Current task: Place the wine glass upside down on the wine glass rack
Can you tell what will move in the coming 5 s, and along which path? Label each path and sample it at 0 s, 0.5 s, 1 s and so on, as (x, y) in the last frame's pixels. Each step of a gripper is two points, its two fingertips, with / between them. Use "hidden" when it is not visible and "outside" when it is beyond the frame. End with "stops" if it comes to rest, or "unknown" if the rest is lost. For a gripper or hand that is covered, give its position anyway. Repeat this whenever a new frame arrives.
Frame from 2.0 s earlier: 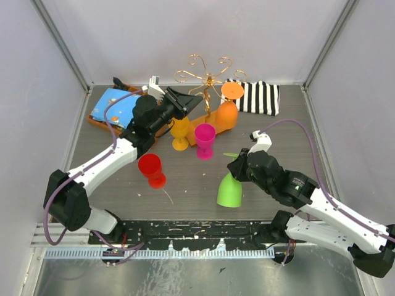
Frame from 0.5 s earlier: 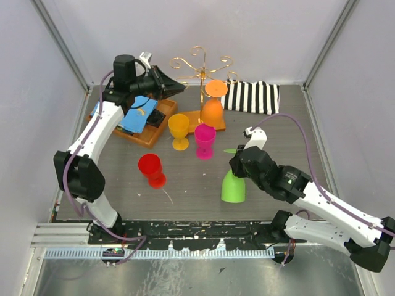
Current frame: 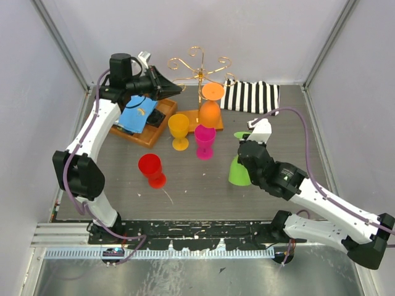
green wine glass: (241, 163) (253, 135) (248, 121) (246, 111) (247, 103) (246, 94) (241, 89) (235, 92) (232, 92) (229, 93) (227, 94)
robot's left gripper: (179, 91)/(180, 90) (178, 91)/(179, 88) (176, 89)/(180, 84) (174, 92)/(179, 84) (168, 90)/(173, 83) (164, 91)/(170, 84) (163, 93)/(170, 87) stops
robot's right gripper: (243, 145)/(246, 145) (260, 118)/(262, 119) (251, 107)/(254, 107) (247, 98)/(249, 98) (247, 89)/(249, 88) (246, 80)/(248, 79) (241, 76)/(243, 75) (235, 80)/(237, 79) (231, 81)/(233, 79) (228, 79)/(230, 78) (224, 82)/(226, 80)

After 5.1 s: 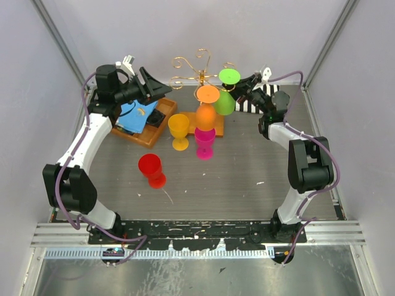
green wine glass: (226, 95) (224, 96) (224, 96) (229, 94) (235, 95) (241, 104) (247, 114) (252, 123) (253, 125) stops
orange wine glass: (206, 110) (205, 113) (204, 114) (205, 112) (205, 112) (205, 112) (205, 112) (205, 112) (204, 113) (201, 113) (198, 114)
robot's left gripper: (165, 95)/(171, 88) (165, 95)/(171, 88) (164, 95)/(171, 88) (164, 94)/(172, 86) (163, 89)/(173, 84) (153, 76)/(172, 75) (185, 69)/(204, 75) (194, 62)/(207, 67) (201, 72)/(207, 74) (204, 73)/(204, 73) (206, 74)/(206, 74)
robot's right gripper: (223, 83)/(224, 82) (221, 86)/(222, 84) (221, 87)/(222, 85) (226, 81)/(228, 80) (238, 80)/(240, 79) (250, 90)/(252, 90) (259, 102)/(261, 102) (258, 109)/(260, 109) stops

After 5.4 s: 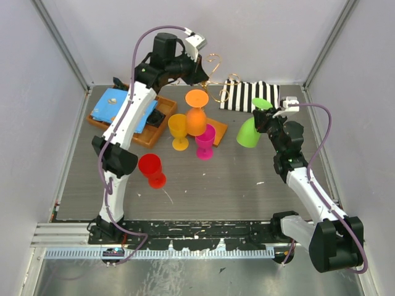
green wine glass: (252, 127) (246, 126) (240, 125) (231, 119) (225, 114) (222, 111) (219, 110) stops
orange wine glass: (196, 115) (195, 115) (193, 115) (194, 114) (193, 114) (190, 113) stops
robot's right gripper: (256, 111)/(258, 111) (254, 112)/(256, 112) (241, 111)/(243, 110) (231, 102)/(233, 101) (223, 102)/(225, 101) (220, 98)/(222, 96) (215, 100)/(217, 98) (214, 101)/(216, 99) stops

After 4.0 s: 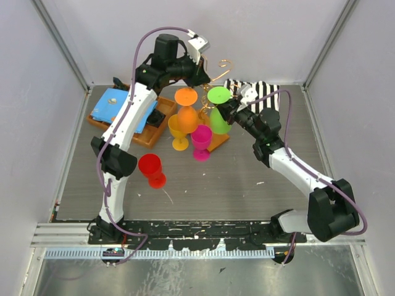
green wine glass: (220, 112) (219, 112) (217, 112) (224, 116) (233, 124) (237, 129) (240, 133) (242, 135) (236, 132) stops
robot's left gripper: (209, 79)/(209, 79) (209, 79)/(209, 79) (210, 80)/(210, 80) (210, 79)/(210, 79) (211, 79)/(211, 79) (207, 63)/(214, 70) (202, 54)/(213, 63) (205, 84)/(218, 91) (212, 114)/(222, 117) (222, 115)/(229, 117) (235, 124)/(236, 124)
robot's right gripper: (214, 102)/(216, 100) (212, 104)/(214, 101) (212, 102)/(215, 100) (221, 105)/(223, 103) (230, 114)/(233, 112) (232, 119)/(235, 118) (237, 123)/(239, 122) (238, 127)/(241, 125) (230, 127)/(233, 124) stops

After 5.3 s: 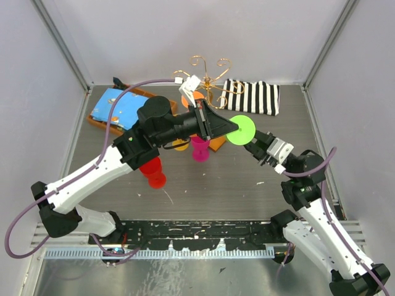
green wine glass: (238, 130) (238, 129) (238, 127) (238, 125) (240, 123) (240, 122) (241, 123) (240, 124) (240, 124) (242, 121) (239, 118)
robot's left gripper: (237, 125)/(237, 125) (237, 124)/(237, 124) (237, 122)/(237, 122) (238, 119)/(238, 119) (239, 116)/(239, 116) (239, 116)/(239, 116) (241, 116)/(241, 116) (241, 117)/(241, 116) (232, 118)/(238, 116) (195, 94)/(207, 95) (194, 83)/(204, 84)
robot's right gripper: (232, 127)/(234, 123) (231, 131)/(237, 123) (229, 130)/(240, 117) (227, 127)/(240, 113) (231, 126)/(245, 111) (236, 122)/(242, 116) (235, 122)/(242, 115) (238, 119)/(240, 118) (238, 119)/(240, 117) (244, 109)/(246, 108) (237, 107)/(239, 106)

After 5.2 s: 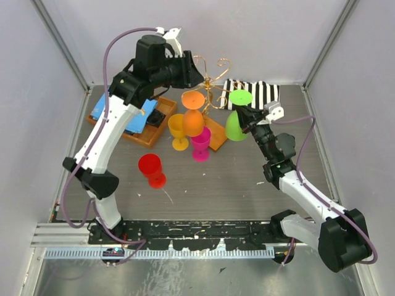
green wine glass: (238, 117) (236, 117) (235, 118) (235, 120) (234, 119) (232, 118) (229, 116) (225, 113) (222, 112) (220, 116) (219, 118)
robot's left gripper: (195, 78)/(203, 78) (198, 80)/(206, 81) (201, 73)/(208, 76) (204, 75)/(210, 78) (206, 77)/(211, 79) stops
robot's right gripper: (237, 105)/(239, 104) (236, 104)/(238, 103) (236, 105)/(237, 105) (235, 107)/(237, 106) (235, 107)/(237, 106) (232, 108)/(234, 107) (227, 104)/(229, 103) (224, 100)/(226, 99) (219, 101)/(220, 99) (214, 104)/(216, 103) (218, 108)/(219, 107)

